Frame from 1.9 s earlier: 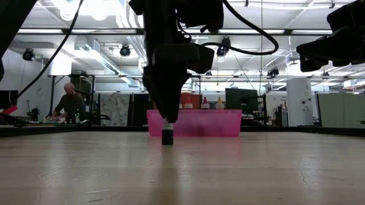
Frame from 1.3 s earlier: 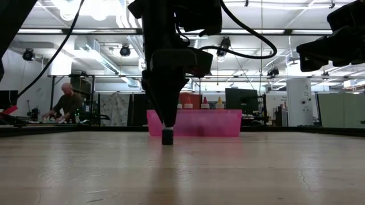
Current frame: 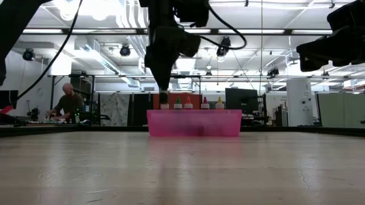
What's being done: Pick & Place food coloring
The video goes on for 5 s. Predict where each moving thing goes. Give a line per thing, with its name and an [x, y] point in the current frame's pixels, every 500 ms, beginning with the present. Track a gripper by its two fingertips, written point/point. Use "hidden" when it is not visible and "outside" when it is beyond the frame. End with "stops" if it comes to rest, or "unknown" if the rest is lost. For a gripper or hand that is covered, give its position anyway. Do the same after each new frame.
small dark food coloring bottle with white cap: [164, 92] [165, 89] [165, 90] [165, 99] [166, 112] [167, 113] hidden hidden hidden hidden hidden
robot's left gripper: [169, 92]/[169, 91] [164, 88]/[165, 87] [166, 87]/[167, 86] [167, 99]/[168, 99] [169, 110]/[170, 110] [169, 113]/[171, 112] [174, 121]/[176, 121] [175, 124]/[177, 124] [174, 124]/[180, 124] [177, 121]/[183, 120] [172, 115]/[178, 114]

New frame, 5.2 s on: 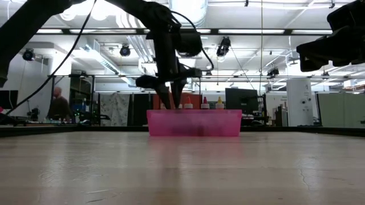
robot's left gripper: [173, 110]/[179, 109] [179, 95]/[179, 95] [204, 85]/[204, 85] [203, 70]/[203, 70] [185, 37]/[185, 37] [173, 25]/[173, 25] [175, 18]/[175, 18] outside outside outside outside

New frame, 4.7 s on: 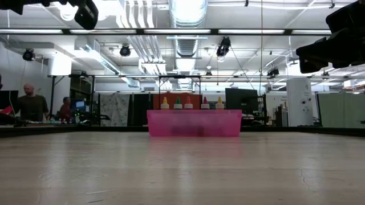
robot's left gripper: outside outside outside [80, 9]/[80, 9] [77, 19]/[77, 19] [79, 33]/[79, 33] [82, 44]/[82, 44] [84, 50]/[84, 50] stops

